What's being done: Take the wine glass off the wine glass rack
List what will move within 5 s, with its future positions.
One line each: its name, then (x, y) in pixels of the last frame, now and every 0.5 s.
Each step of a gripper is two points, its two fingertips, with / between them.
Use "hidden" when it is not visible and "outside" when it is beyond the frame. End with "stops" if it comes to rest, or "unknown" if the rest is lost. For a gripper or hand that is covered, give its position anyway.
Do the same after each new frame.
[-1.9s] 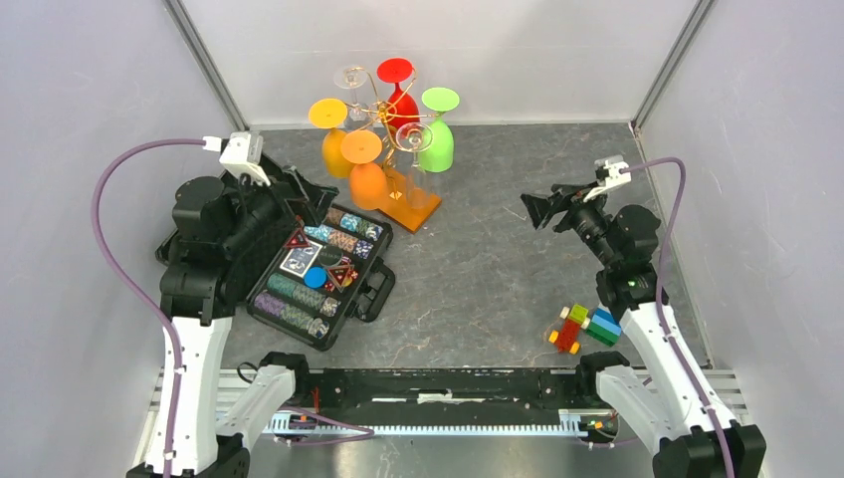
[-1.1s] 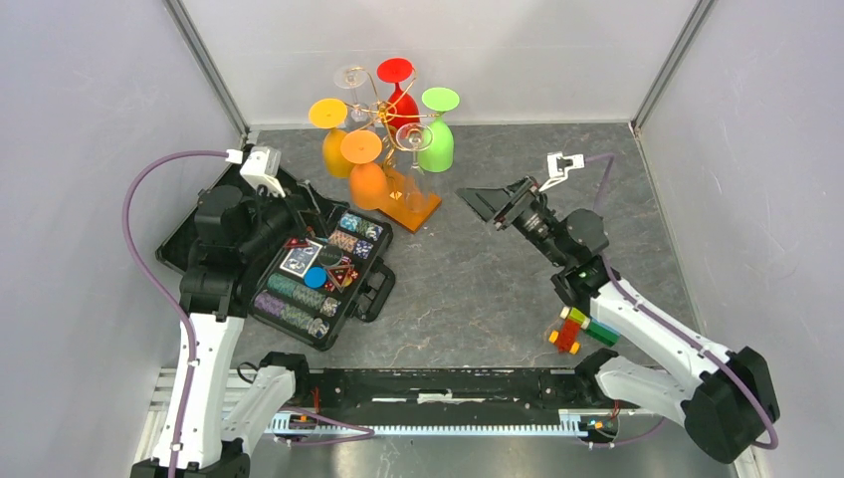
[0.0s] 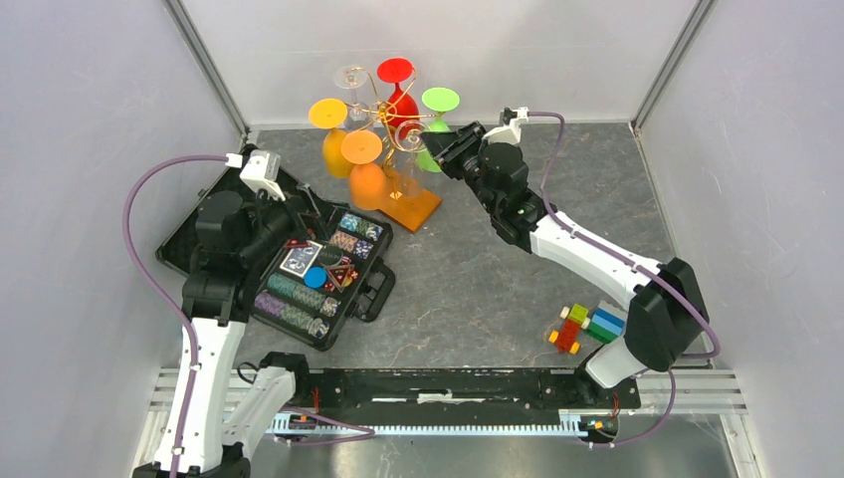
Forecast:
clear wine glass: (410, 164) (417, 156) (408, 160) (405, 156) (410, 151) (425, 155) (461, 174) (480, 197) (470, 211) stops
robot's left gripper: (313, 200)/(346, 204) (312, 201)/(346, 204) (312, 201)/(345, 204) (310, 201)/(344, 204) (310, 200)/(344, 203) (314, 199)/(347, 204) (360, 190)/(384, 203) (447, 196)/(459, 234) (487, 206)/(489, 236) (486, 216)/(487, 240) (487, 217)/(487, 230)
robot's right gripper: (426, 133)/(430, 137) (429, 129)/(429, 129) (414, 139)/(414, 139) (410, 132)/(410, 132) (420, 113)/(420, 113) (437, 118)/(437, 118) (478, 158)/(478, 158) (502, 184)/(502, 184) (484, 198)/(484, 198) stops

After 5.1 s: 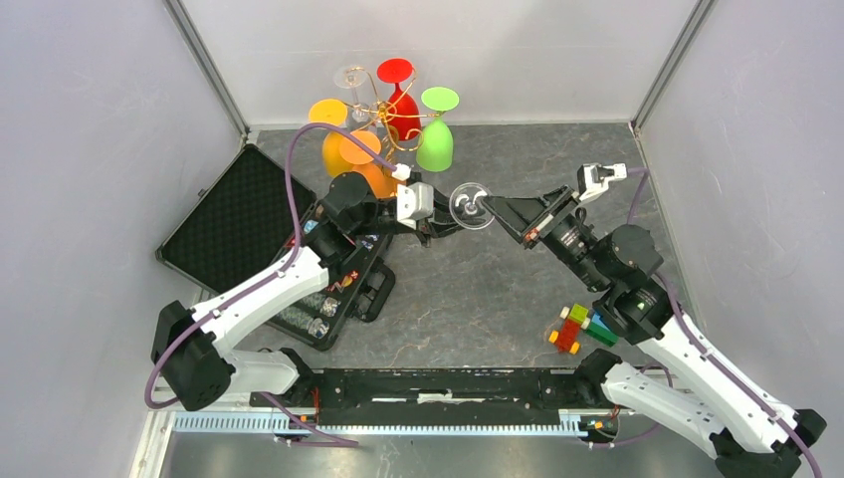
clear wine glass: (468, 213) (473, 182) (460, 163) (451, 164) (455, 168) (460, 170) (474, 161) (514, 136) (551, 125) (561, 140) (578, 157)
robot's left gripper: (486, 219)/(486, 220) (488, 194)/(488, 194) (460, 125)/(460, 125) (431, 121)/(431, 121) (442, 124)/(442, 124) (451, 127)/(451, 127) (447, 135)/(456, 133) (434, 146)/(460, 157) (383, 150)/(418, 168) (375, 159)/(412, 179) (364, 164)/(402, 181)
robot's right gripper: (485, 196)/(485, 196) (510, 181)/(518, 185) (512, 213)/(524, 210) (502, 213)/(498, 206) (494, 206)/(489, 203) (489, 200)/(488, 199) (488, 198)/(488, 198) (514, 168)/(514, 168) (569, 163)/(569, 163) stops

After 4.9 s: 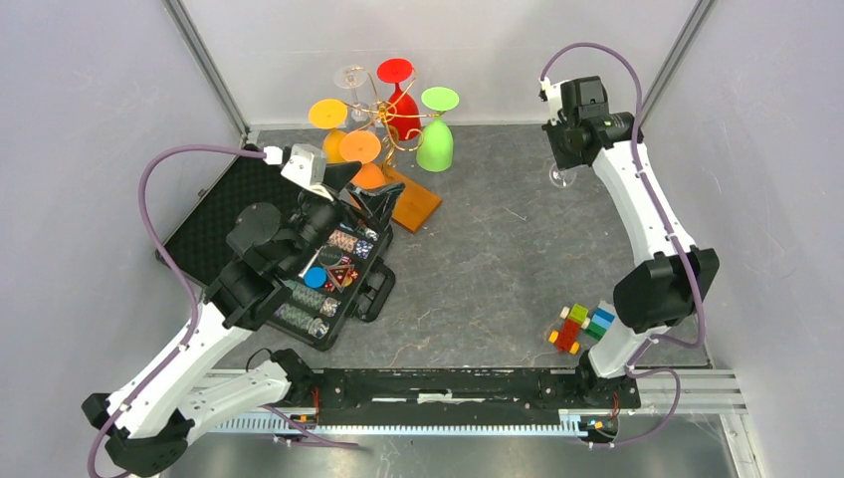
clear wine glass: (571, 154) (608, 166) stops
orange wine glass: (365, 170) (365, 170) (365, 170) (365, 170) (365, 170) (365, 170) (365, 170) (365, 170) (365, 170) (361, 167) (350, 158)
robot's left gripper: (363, 163)/(402, 181) (359, 167)/(397, 184) (367, 167)/(403, 184) (373, 168)/(408, 186) (376, 171)/(411, 187) (369, 173)/(406, 187) (349, 163)/(387, 165) (336, 155)/(359, 143) (342, 161)/(359, 152) (341, 154)/(348, 150) (344, 147)/(344, 147)
robot's right gripper: (568, 161)/(568, 161) (606, 170)/(606, 170) (604, 172)/(606, 171) (604, 166)/(617, 164) (603, 156)/(628, 153) (603, 148)/(629, 145) (582, 138)/(606, 138) (542, 179)/(559, 178) (531, 201)/(544, 199) (525, 208)/(536, 207) (526, 208)/(536, 206)

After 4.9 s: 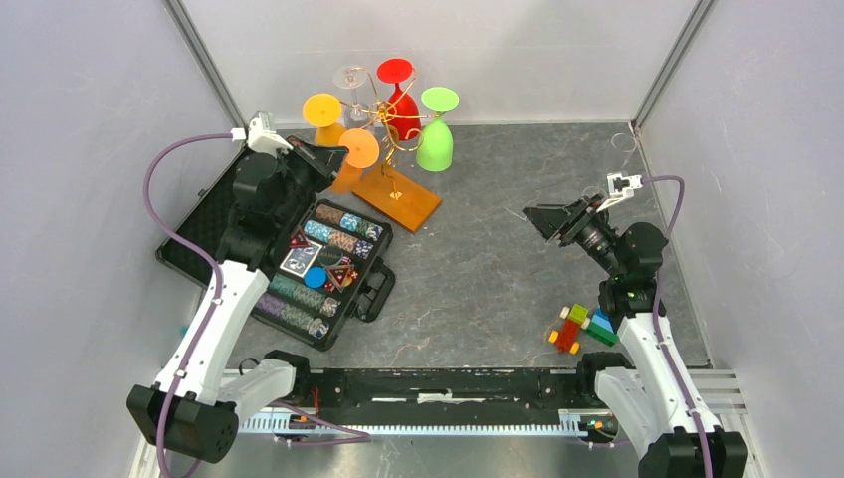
orange wine glass: (351, 161) (347, 151) (354, 150) (357, 149) (365, 149) (377, 154) (401, 171) (427, 190) (430, 199) (423, 204) (421, 205)
robot's left gripper: (344, 148)/(344, 148) (341, 135)/(341, 135) (342, 123)/(342, 123) (345, 129)/(345, 129) (355, 126)/(355, 126) (367, 129)/(367, 129) (380, 148)/(380, 148) (403, 168)/(403, 168) (391, 171)/(391, 171) (377, 176)/(377, 176) (373, 175)/(373, 175)
robot's right gripper: (525, 208)/(536, 206) (527, 208)/(537, 206) (528, 207)/(538, 205) (528, 207)/(538, 205) (529, 206)/(540, 204) (527, 210)/(539, 208) (502, 228)/(510, 221) (477, 244)/(475, 228) (462, 235)/(455, 217) (437, 237)/(434, 226) (445, 241)/(440, 220)

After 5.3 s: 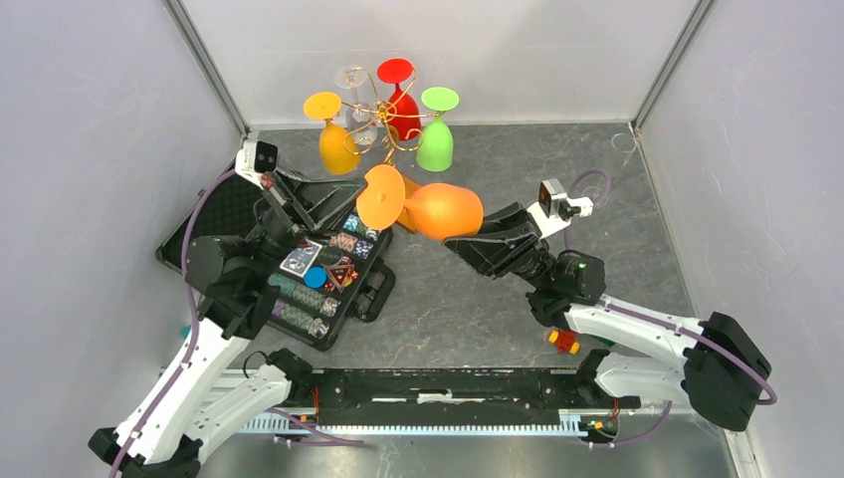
orange wine glass: (422, 206) (460, 185) (512, 149) (542, 153) (556, 171) (563, 180) (565, 187) stops
robot's left gripper: (366, 177)/(366, 177) (363, 184)/(342, 181) (345, 171)/(362, 183) (333, 178)/(368, 182) (335, 183)/(370, 189) (338, 187)/(372, 192) (339, 189)/(374, 195) (340, 190)/(375, 195) (322, 180)/(358, 175) (296, 148)/(323, 127) (287, 119)/(297, 100)
robot's right gripper: (444, 237)/(441, 228) (479, 240)/(479, 240) (505, 159)/(505, 159) (552, 177)/(552, 177) (560, 183)/(560, 183) (551, 190)/(551, 190) (558, 193)/(558, 193) (556, 185)/(564, 183) (543, 164)/(563, 159) (533, 193)/(552, 188) (530, 199)/(546, 195)

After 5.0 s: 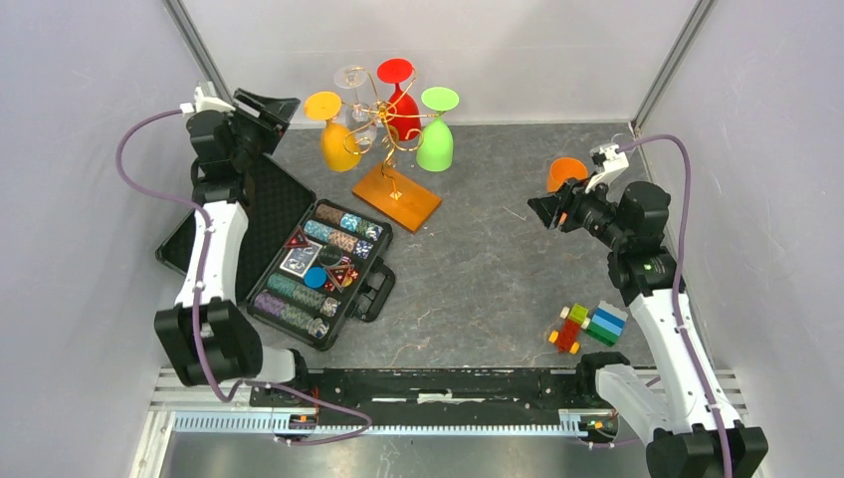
yellow wine glass: (334, 132) (334, 132) (330, 128) (324, 122) (329, 117) (340, 122) (337, 137) (320, 162) (352, 173) (371, 187) (382, 189)
robot's left gripper: (288, 119)/(297, 101) (308, 109)/(311, 99) (314, 110)/(314, 110) (307, 105)/(307, 105) (317, 99)/(317, 99) (328, 100)/(328, 100) (326, 120)/(326, 120) (304, 156)/(304, 156) (325, 167)/(325, 167) (324, 176)/(324, 176) (330, 174)/(330, 174)
robot's right gripper: (530, 199)/(546, 195) (530, 199)/(544, 195) (531, 199)/(545, 194) (531, 199)/(545, 194) (531, 199)/(546, 194) (529, 200)/(549, 193) (522, 219)/(547, 206) (516, 234)/(532, 219) (502, 240)/(505, 218) (470, 248)/(464, 218) (451, 233)/(446, 198)

